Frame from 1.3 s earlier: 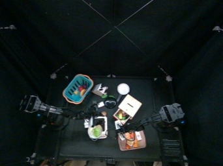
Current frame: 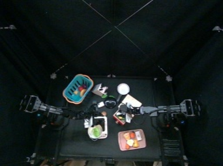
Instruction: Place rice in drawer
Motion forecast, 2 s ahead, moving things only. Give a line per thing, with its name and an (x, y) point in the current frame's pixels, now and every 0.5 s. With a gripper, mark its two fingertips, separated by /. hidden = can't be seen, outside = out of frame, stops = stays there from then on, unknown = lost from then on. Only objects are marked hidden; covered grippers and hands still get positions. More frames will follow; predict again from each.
right gripper: (125, 117)/(131, 117) (124, 116)/(130, 118) (123, 115)/(128, 117) (121, 115)/(127, 118) (121, 115)/(127, 118)

